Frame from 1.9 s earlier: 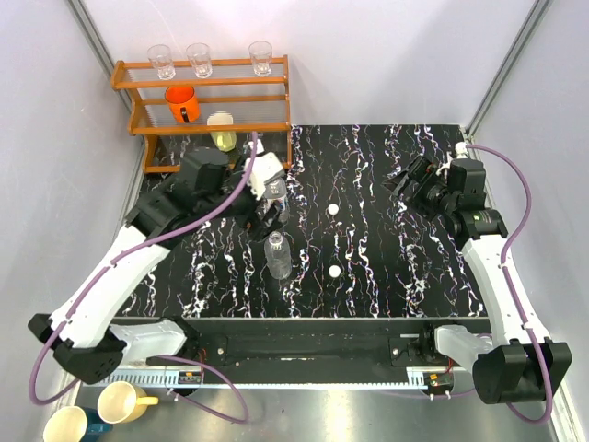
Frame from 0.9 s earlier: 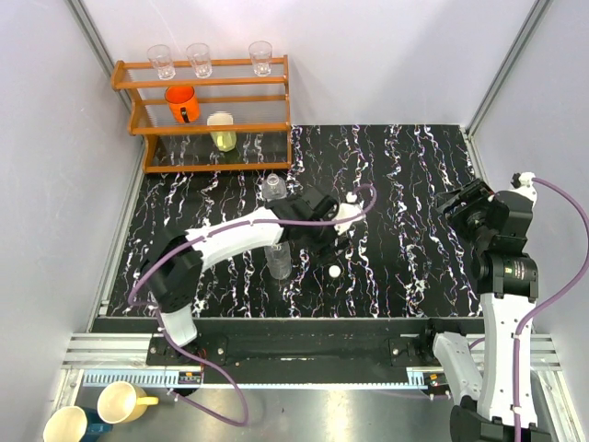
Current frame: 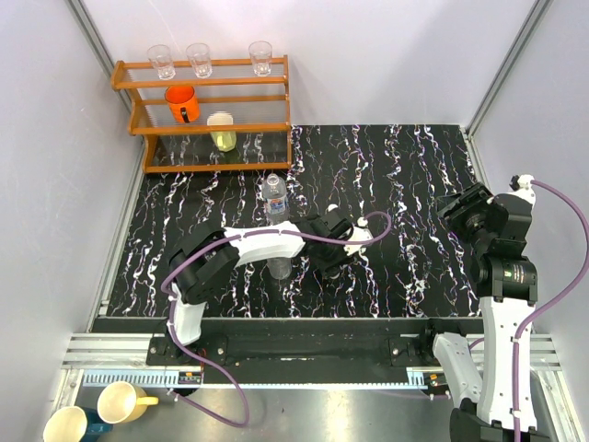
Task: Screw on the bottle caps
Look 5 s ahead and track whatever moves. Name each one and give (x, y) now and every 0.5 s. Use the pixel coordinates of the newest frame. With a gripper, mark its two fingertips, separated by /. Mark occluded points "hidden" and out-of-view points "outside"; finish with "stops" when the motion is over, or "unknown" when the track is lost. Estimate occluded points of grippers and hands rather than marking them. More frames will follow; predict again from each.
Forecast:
white and blue bottle cap: (334, 271) (333, 272) (331, 270) (321, 234) (310, 198) (299, 175) (292, 180) (289, 187) (289, 188) (290, 189) (317, 197)
robot's left gripper: (329, 261)/(335, 275) (329, 263)/(334, 274) (331, 267)/(332, 269) (341, 242)/(341, 242) (316, 165)/(316, 165) (297, 173)/(297, 173) (292, 177)/(292, 177) (291, 185)/(291, 185) (291, 186)/(291, 186) (291, 187)/(291, 187) (276, 181)/(277, 183)
robot's right gripper: (438, 199)/(451, 213) (433, 199)/(447, 213) (431, 199)/(444, 212) (425, 197)/(440, 208) (375, 185)/(393, 176) (322, 190)/(338, 165) (291, 203)/(309, 174) (282, 199)/(298, 175) (283, 194)/(295, 176) (284, 193)/(292, 182) (314, 201)/(323, 190)

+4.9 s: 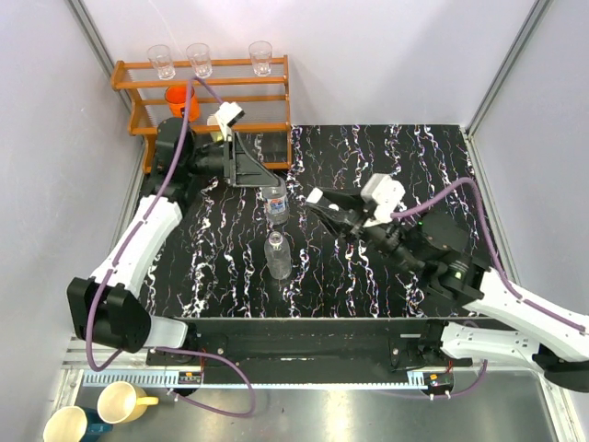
clear unlabelled plastic bottle: (278, 256) (278, 256) (278, 256) (278, 256) (280, 255) (292, 252) (281, 273) (277, 284) (279, 289) stops
white and blue bottle cap: (315, 196) (334, 201) (330, 203) (329, 203) (329, 204) (334, 204) (362, 204) (374, 204) (373, 205) stops
robot's left gripper: (282, 183)/(279, 182) (262, 235)/(272, 254) (260, 226)/(275, 245) (268, 228)/(282, 247) (275, 234)/(286, 248) (294, 233)/(302, 244) (313, 258)/(318, 268) (313, 270)/(316, 277) (308, 257)/(318, 286) (270, 278)/(279, 308) (270, 279)/(277, 309)
robot's right gripper: (308, 200)/(317, 189) (327, 205)/(336, 195) (323, 208)/(332, 198) (322, 208)/(331, 198) (322, 207)/(331, 198) (325, 208)/(334, 199) (352, 208)/(362, 200) (364, 208)/(374, 199) (363, 208)/(373, 200) (361, 210)/(370, 202) (358, 210)/(368, 202)

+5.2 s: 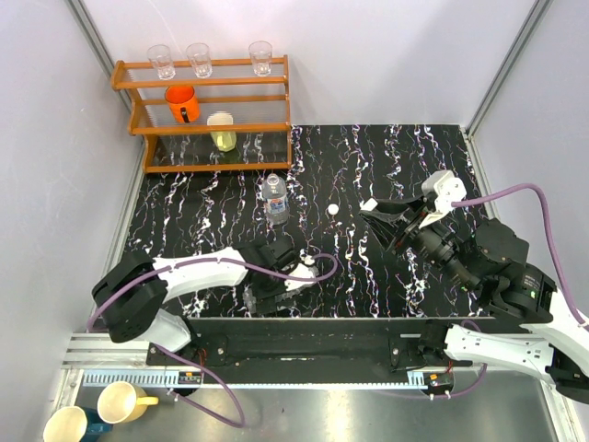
clear unlabelled plastic bottle: (279, 290) (279, 289) (275, 283) (254, 266) (253, 268) (261, 274) (262, 279) (263, 278) (266, 274) (264, 274) (256, 266)
white and blue bottle cap: (369, 205) (369, 205) (366, 213) (332, 245) (310, 267) (306, 278) (305, 281) (302, 281) (303, 273) (299, 273) (291, 263)
robot's left gripper: (263, 281)/(269, 311) (263, 280)/(267, 307) (264, 277)/(266, 294) (232, 251)/(236, 273) (234, 264)/(235, 287) (243, 266)/(241, 290) (245, 270)/(241, 294) (246, 269)/(243, 293) (248, 264)/(247, 288) (244, 265)/(243, 289) (235, 258)/(235, 282)
robot's right gripper: (360, 209)/(369, 201) (359, 209)/(369, 201) (357, 217)/(366, 209) (327, 252)/(333, 242) (307, 276)/(310, 265) (307, 286)/(310, 276) (306, 287)/(308, 277) (305, 287)/(307, 277) (306, 277)/(310, 267) (301, 279)/(305, 269) (291, 270)/(297, 264)

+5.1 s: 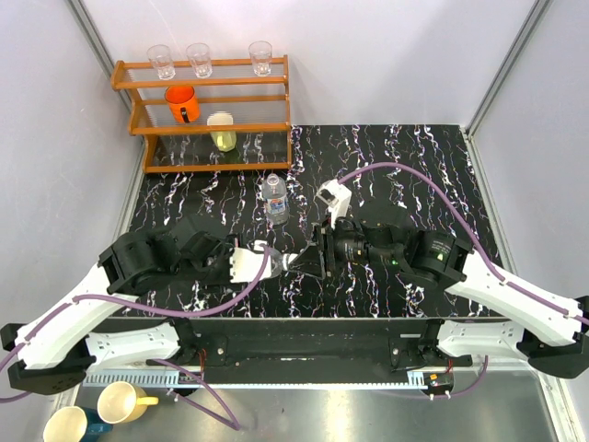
clear unlabelled plastic bottle: (254, 264) (253, 260) (260, 255) (271, 241) (281, 248) (272, 263) (271, 263) (271, 263) (272, 254) (271, 238) (259, 212)
white and blue bottle cap: (289, 262) (287, 257) (293, 247) (291, 209) (288, 204) (274, 228) (271, 228) (271, 228) (272, 216) (269, 195) (254, 170)
robot's left gripper: (235, 255)/(235, 279) (234, 252)/(236, 276) (250, 256)/(252, 281) (281, 242)/(282, 267) (297, 259)/(290, 283) (293, 270)/(284, 296) (292, 268)/(283, 294) (293, 268)/(284, 294) (292, 267)/(284, 293) (289, 239)/(291, 261) (264, 212)/(278, 228)
robot's right gripper: (290, 266)/(296, 261) (282, 259)/(291, 256) (284, 239)/(305, 225) (326, 253)/(334, 202) (288, 242)/(292, 184) (270, 248)/(263, 193) (272, 259)/(256, 214) (268, 249)/(257, 222) (264, 237)/(259, 221) (257, 200)/(260, 187) (237, 174)/(254, 163)

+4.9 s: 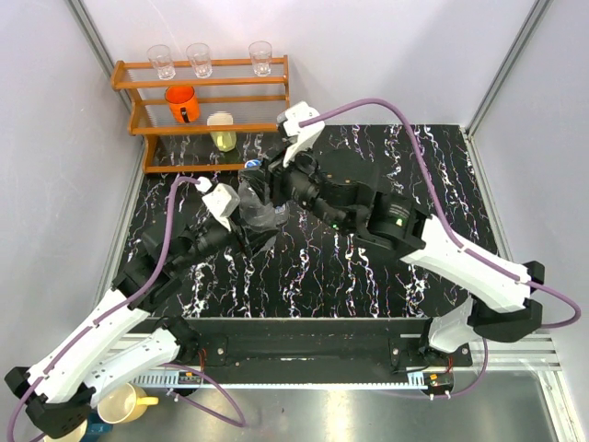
clear unlabelled plastic bottle: (259, 210) (265, 227) (274, 257) (275, 264) (275, 263) (275, 263) (275, 258) (271, 236) (266, 224) (267, 231) (274, 269)
white and blue bottle cap: (253, 168) (261, 190) (275, 223) (277, 231) (277, 229) (277, 229) (274, 224) (267, 197) (261, 186) (263, 195) (272, 234)
robot's left gripper: (266, 212)/(279, 228) (279, 228)/(286, 248) (294, 267)/(288, 290) (294, 272)/(286, 295) (294, 269)/(287, 292) (294, 268)/(287, 291) (294, 266)/(288, 289) (287, 240)/(292, 259) (270, 224)/(282, 239) (279, 229)/(288, 247) (292, 282)/(282, 303)
robot's right gripper: (241, 172)/(253, 164) (267, 216)/(288, 180) (281, 252)/(271, 209) (273, 253)/(262, 221) (271, 248)/(264, 229) (274, 249)/(265, 219) (269, 232)/(266, 220) (260, 202)/(266, 193) (251, 183)/(262, 179) (269, 190)/(297, 173) (286, 243)/(294, 198)

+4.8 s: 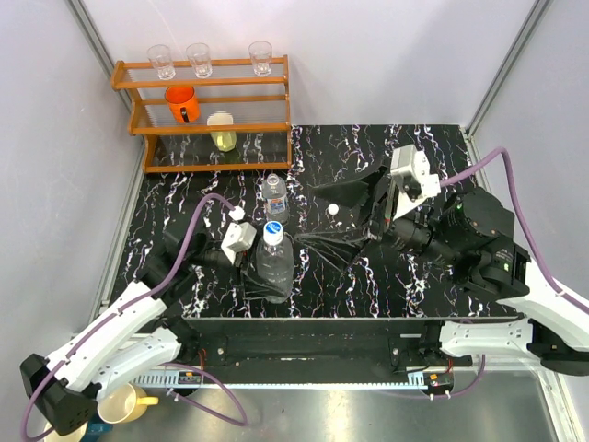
clear unlabelled plastic bottle: (275, 265) (270, 278) (268, 282) (268, 279) (267, 256) (265, 223) (273, 252) (267, 284) (265, 285) (265, 284) (270, 260)
white and blue bottle cap: (273, 231) (269, 242) (267, 247) (266, 245) (264, 222) (262, 188) (274, 227) (265, 253) (262, 253) (261, 252) (265, 226)
robot's left gripper: (293, 271)/(287, 293) (288, 293)/(274, 313) (288, 293)/(274, 313) (288, 292)/(275, 313) (291, 252)/(291, 273) (270, 221)/(282, 237) (288, 250)/(289, 272) (287, 292)/(275, 313) (286, 294)/(273, 315) (286, 292)/(273, 314) (290, 260)/(287, 283)
robot's right gripper: (292, 233)/(307, 190) (270, 260)/(269, 220) (266, 270)/(259, 238) (260, 254)/(257, 242) (266, 219)/(270, 208) (257, 188)/(268, 182) (287, 222)/(308, 188) (267, 264)/(266, 226) (268, 271)/(259, 238) (257, 262)/(253, 247) (258, 233)/(260, 222)

